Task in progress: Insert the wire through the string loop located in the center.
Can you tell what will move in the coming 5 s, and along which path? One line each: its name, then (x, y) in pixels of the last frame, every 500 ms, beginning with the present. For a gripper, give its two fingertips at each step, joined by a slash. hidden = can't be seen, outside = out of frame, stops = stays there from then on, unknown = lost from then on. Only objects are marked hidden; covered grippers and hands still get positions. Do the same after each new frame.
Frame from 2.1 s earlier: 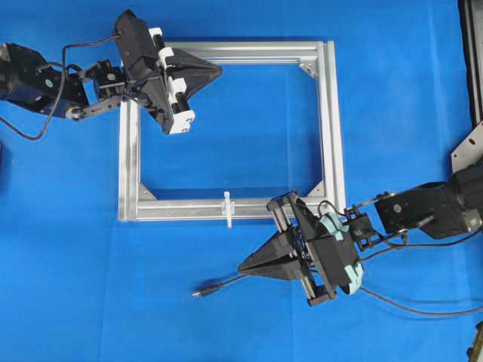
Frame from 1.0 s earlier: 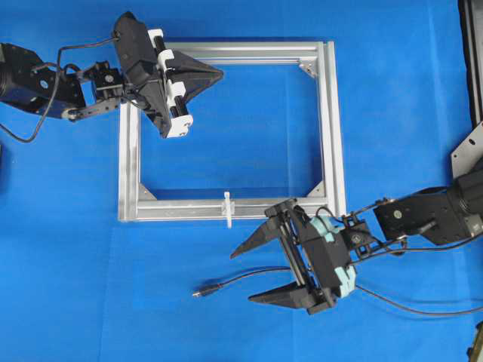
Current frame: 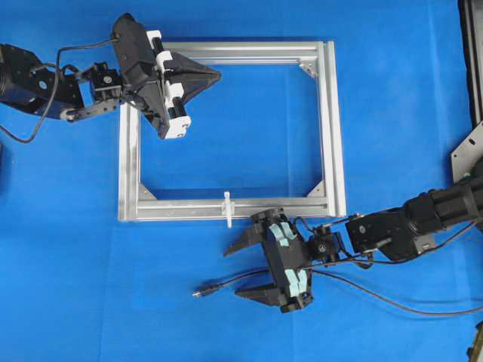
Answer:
black wire with plug: (338, 278) (337, 275) (337, 274) (337, 272) (337, 271) (337, 271) (339, 271) (356, 259) (363, 244) (364, 228) (364, 219)
robot's right gripper: (235, 295)/(227, 258) (232, 277)/(231, 276) (232, 277)/(232, 276) (233, 278)/(233, 276) (234, 277)/(234, 276) (234, 277)/(234, 276) (235, 277)/(234, 276) (271, 264)/(270, 263) (287, 257)/(287, 256) (282, 237)/(282, 236) (279, 208)/(279, 207)

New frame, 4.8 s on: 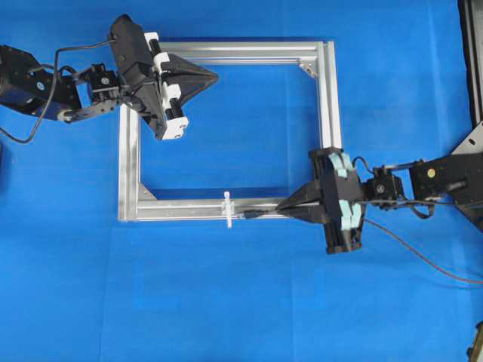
black wire with plug: (364, 219) (364, 218) (363, 217) (363, 216) (363, 216) (363, 216) (354, 221) (340, 228) stops
robot's left gripper: (213, 81)/(214, 84) (213, 81)/(214, 84) (213, 81)/(214, 84) (213, 81)/(214, 84) (213, 81)/(214, 84) (213, 81)/(214, 84) (213, 81)/(214, 84) (213, 81)/(214, 84) (212, 86)/(213, 89) (200, 150)/(200, 153) (195, 194)/(194, 197)
robot's right gripper: (280, 212)/(280, 211) (278, 208)/(278, 207) (278, 207)/(278, 206) (278, 207)/(278, 206) (278, 207)/(278, 206) (278, 207)/(278, 206) (266, 208)/(266, 207) (234, 213)/(234, 212) stops

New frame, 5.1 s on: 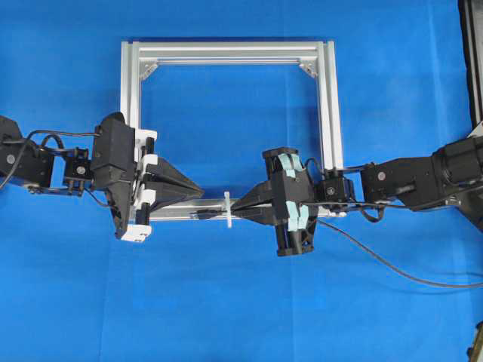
black wire with plug: (337, 229) (337, 229) (337, 229) (337, 229) (337, 229) (337, 229) (336, 227) (335, 225) (335, 223) (330, 227) (306, 244)
robot's left gripper: (195, 194)/(194, 197) (193, 196)/(192, 209) (195, 180)/(191, 230) (201, 185)/(198, 233) (205, 187)/(202, 234) (205, 187)/(202, 234) (203, 191)/(201, 227) (200, 202)/(200, 209) (200, 199)/(200, 206) (193, 199)/(193, 206) (141, 199)/(140, 206)
robot's right gripper: (233, 213)/(233, 212) (233, 213)/(233, 212) (232, 213)/(232, 211) (232, 212)/(232, 211) (233, 212)/(233, 211) (233, 212)/(233, 211) (233, 212)/(233, 211) (232, 209)/(232, 208) (236, 234)/(233, 190) (236, 237)/(234, 190) (240, 240)/(237, 193)

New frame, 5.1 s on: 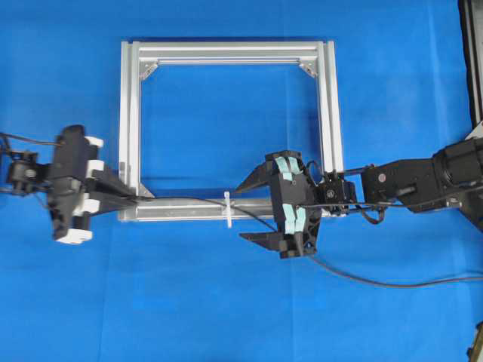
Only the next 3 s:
black wire with plug: (300, 248) (290, 246) stops
robot's left gripper: (128, 197)/(127, 204) (97, 191)/(96, 198) (98, 193)/(97, 200) (98, 177)/(91, 218) (97, 175)/(88, 219) stops
robot's right gripper: (240, 240)/(236, 193) (239, 240)/(235, 194) (239, 240)/(236, 194) (239, 241)/(236, 194) (239, 235)/(236, 185) (242, 226)/(239, 174) (242, 226)/(239, 174)

